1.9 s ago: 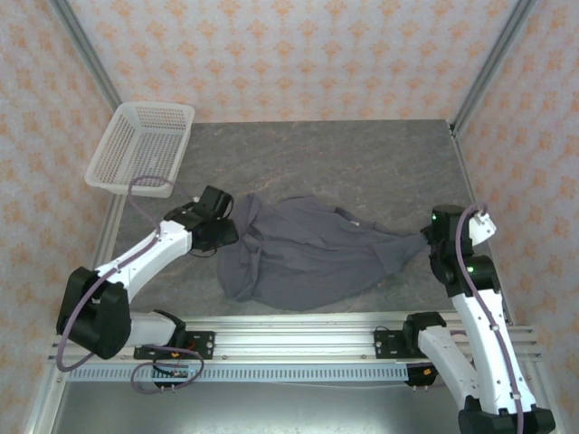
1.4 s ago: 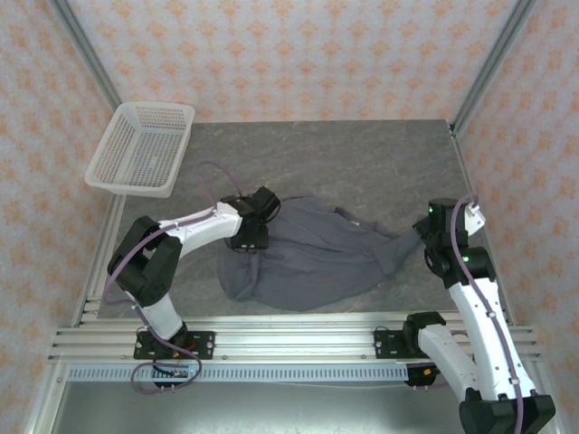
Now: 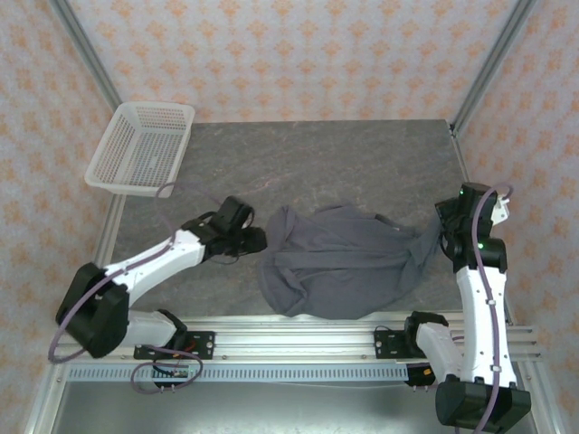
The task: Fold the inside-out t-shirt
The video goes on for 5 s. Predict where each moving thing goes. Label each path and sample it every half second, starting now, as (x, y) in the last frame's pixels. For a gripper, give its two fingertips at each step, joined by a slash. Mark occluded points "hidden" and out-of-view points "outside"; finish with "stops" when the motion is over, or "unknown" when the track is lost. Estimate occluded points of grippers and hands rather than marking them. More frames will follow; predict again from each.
grey t-shirt: (342, 261) (342, 261) (342, 261) (342, 261) (342, 261) (342, 261) (332, 229) (329, 211) (331, 212) stops
robot's left gripper: (249, 245)/(262, 242) (279, 253)/(290, 251) (299, 241)/(299, 241) (277, 214)/(284, 213) (286, 230)/(295, 230) (285, 234)/(285, 234) (226, 126)/(226, 126) (231, 157)/(231, 157) (251, 138)/(255, 136) (242, 152)/(254, 145) (262, 212)/(270, 205)
robot's right gripper: (455, 209)/(455, 209) (451, 209)/(451, 209) (451, 208)/(451, 208) (451, 206)/(451, 206) (450, 206)/(450, 206) (450, 206)/(450, 206) (471, 160)/(471, 160) (473, 173)/(473, 173) (460, 163)/(460, 163) (445, 158)/(445, 158) (445, 163)/(445, 163)

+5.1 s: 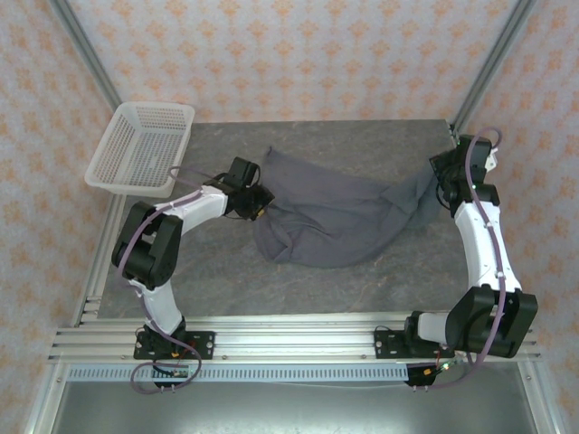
grey t-shirt: (335, 211) (335, 211) (335, 206) (343, 174) (351, 141) (344, 131) (328, 156) (326, 189) (312, 231) (312, 231) (313, 221)
robot's left gripper: (262, 209)/(270, 201) (266, 206)/(273, 196) (260, 178)/(260, 178) (103, 33)/(103, 33) (132, 56)/(132, 56) (93, 69)/(93, 69) (37, 66)/(37, 66) (164, 47)/(164, 47) (214, 107)/(235, 96) (236, 141)/(243, 138) (247, 208)/(247, 208)
robot's right gripper: (445, 163)/(445, 163) (446, 163)/(446, 163) (455, 152)/(455, 152) (576, 60)/(576, 60) (561, 20)/(561, 20) outside outside (517, 20)/(517, 20) (391, 71)/(401, 89) (394, 141)/(402, 149) (385, 210)/(385, 210)

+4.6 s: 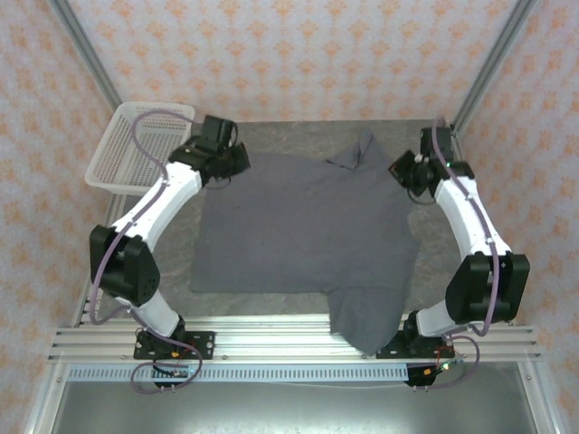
grey t-shirt: (312, 231) (313, 219) (313, 206) (313, 193) (313, 193) (314, 193) (313, 204) (312, 208) stops
robot's left gripper: (241, 162)/(241, 162) (248, 205)/(248, 205) (249, 170)/(249, 170) (226, 181)/(241, 171) (199, 225)/(222, 209) (208, 230)/(220, 222) (206, 246)/(207, 245) (191, 245)/(210, 231) (190, 259)/(209, 245) (189, 261)/(211, 245) (195, 264)/(206, 256)
robot's right gripper: (396, 172)/(396, 172) (384, 209)/(384, 209) (379, 171)/(379, 171) (397, 174)/(403, 181) (396, 227)/(407, 240) (398, 236)/(398, 236) (409, 247)/(409, 247) (413, 248)/(421, 261) (396, 260)/(405, 271) (401, 260)/(403, 262) (404, 254)/(404, 254)

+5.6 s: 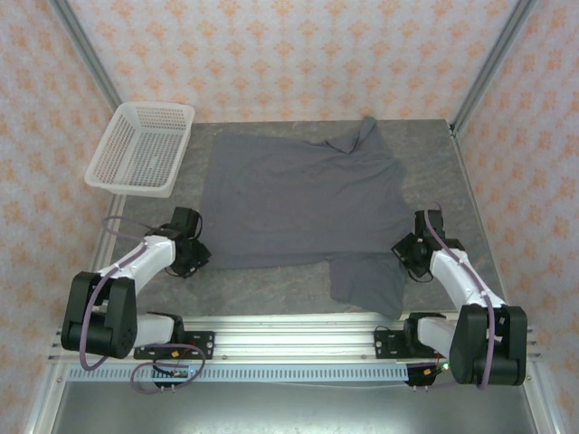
grey t-shirt: (312, 209) (314, 215) (316, 209) (317, 193) (316, 191) (316, 191) (316, 191) (315, 190) (314, 189) stops
robot's left gripper: (197, 266)/(200, 264) (191, 269)/(191, 269) (193, 243)/(193, 243) (201, 207)/(201, 207) (206, 210)/(206, 210) (200, 214)/(207, 209) (194, 210)/(217, 195) (208, 221)/(234, 209) (209, 224)/(235, 211) (210, 227)/(236, 214) (232, 201)/(232, 201)
robot's right gripper: (404, 256)/(404, 256) (409, 272)/(409, 272) (415, 242)/(415, 242) (415, 217)/(415, 217) (410, 215)/(410, 215) (405, 207)/(411, 213) (406, 238)/(420, 253) (403, 261)/(410, 268) (394, 228)/(394, 228) (386, 154)/(388, 158) (391, 199)/(392, 199)

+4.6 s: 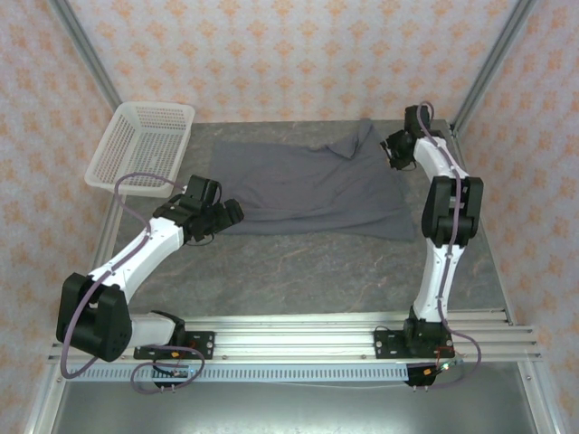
grey t-shirt: (312, 186) (312, 186) (312, 187) (312, 219) (312, 225) (312, 225) (312, 225) (312, 225) (312, 225) (316, 223) (316, 221)
robot's left gripper: (210, 227)/(236, 214) (236, 198)/(236, 198) (230, 211)/(230, 211) (217, 243)/(229, 236) (213, 192)/(236, 181) (212, 195)/(237, 183) (205, 183)/(228, 170) (199, 179)/(218, 171) (207, 175)/(210, 173) (206, 178)/(206, 178) (207, 169)/(207, 169)
robot's right gripper: (384, 149)/(389, 158) (390, 207)/(390, 207) (391, 216)/(391, 216) (396, 239)/(399, 244) (387, 164)/(397, 168) (378, 171)/(388, 174) (386, 176)/(386, 176) (388, 176)/(388, 176) (388, 173)/(388, 173) (397, 172)/(397, 172) (389, 168)/(389, 168)

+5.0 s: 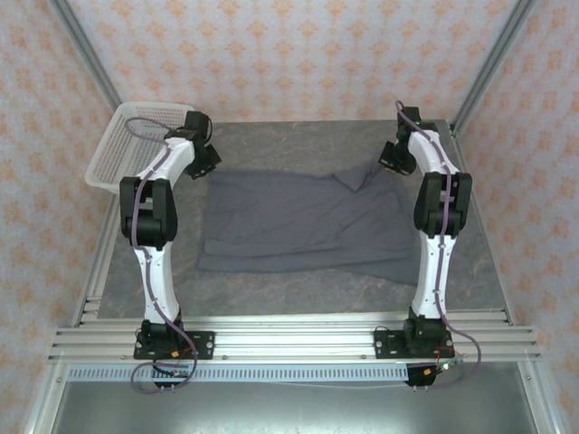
grey t-shirt: (316, 221) (314, 228) (316, 231) (318, 234) (318, 234) (318, 234) (318, 234) (315, 237) stops
robot's left gripper: (207, 169)/(207, 169) (201, 179)/(201, 179) (197, 184)/(197, 184) (199, 213)/(199, 213) (185, 200)/(203, 189) (222, 205)/(244, 197) (221, 206)/(244, 198) (221, 205)/(244, 196) (223, 205)/(247, 197) (227, 206)/(250, 198) (229, 208)/(252, 200)
robot's right gripper: (389, 168)/(389, 168) (400, 186)/(400, 186) (405, 184)/(405, 184) (405, 217)/(405, 218) (409, 183)/(422, 192) (393, 180)/(408, 187) (392, 184)/(392, 184) (399, 211)/(399, 211) (385, 212)/(397, 221) (351, 214)/(358, 217) (345, 241)/(350, 244)

